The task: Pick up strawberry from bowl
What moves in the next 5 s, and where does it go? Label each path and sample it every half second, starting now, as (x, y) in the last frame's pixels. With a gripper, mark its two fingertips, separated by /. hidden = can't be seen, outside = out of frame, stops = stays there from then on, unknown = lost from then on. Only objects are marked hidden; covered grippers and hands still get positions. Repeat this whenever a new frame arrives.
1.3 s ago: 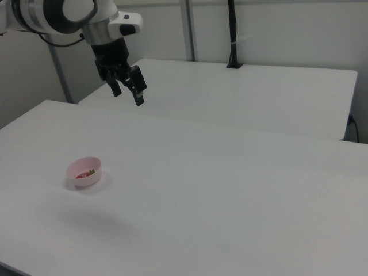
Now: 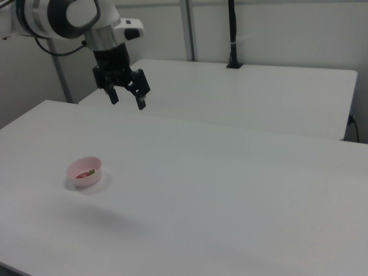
red strawberry: (85, 175) (85, 175) (85, 175) (85, 175) (85, 175) (85, 175) (85, 174) (90, 173) (101, 174) (112, 175) (117, 177)
gripper: (142, 108)/(117, 104) (117, 145)/(93, 141) (94, 163)/(84, 154) (80, 172)/(82, 160) (82, 176)/(84, 165) (84, 180)/(86, 168) (88, 179)/(89, 171) (89, 172)/(88, 165) (86, 163)/(84, 158) (111, 166)/(104, 162) (128, 183)/(118, 178)

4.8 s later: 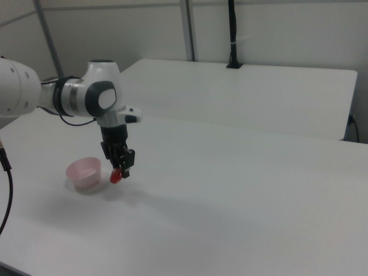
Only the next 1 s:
red strawberry: (117, 175) (118, 179) (118, 183)
gripper: (126, 176)/(117, 172) (130, 184)/(115, 176) (129, 149)/(112, 142)

